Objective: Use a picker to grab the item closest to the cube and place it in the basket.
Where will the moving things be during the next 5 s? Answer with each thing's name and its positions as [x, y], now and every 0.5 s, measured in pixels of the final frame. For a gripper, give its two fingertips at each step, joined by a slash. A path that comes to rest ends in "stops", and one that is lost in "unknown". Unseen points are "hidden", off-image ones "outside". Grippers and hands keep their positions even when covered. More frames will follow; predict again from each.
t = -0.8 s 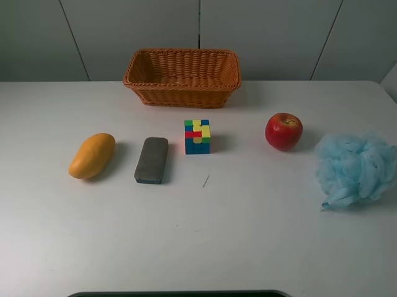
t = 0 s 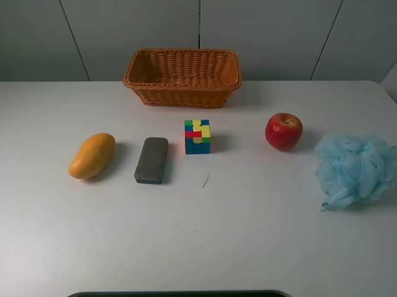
dark grey rectangular eraser: [151, 160] [151, 160] [151, 160] [151, 160] [151, 160] [151, 160] [151, 160] [151, 160] [151, 158] [151, 118] [154, 29]
black two-finger gripper: outside outside outside [80, 66]/[126, 62] [127, 125]/[167, 124] [127, 148]/[166, 148] [130, 159]/[167, 158] [134, 167]/[168, 166] [135, 166]/[165, 166] [134, 124]/[167, 125] [133, 58]/[171, 58]

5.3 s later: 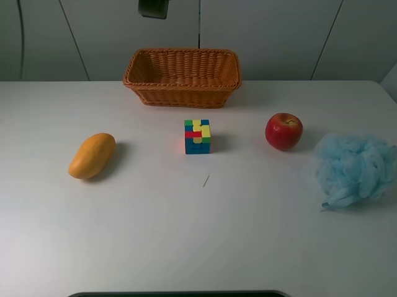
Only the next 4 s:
dark grey rectangular eraser: [155, 1] [164, 67] [165, 73] [165, 78] stops

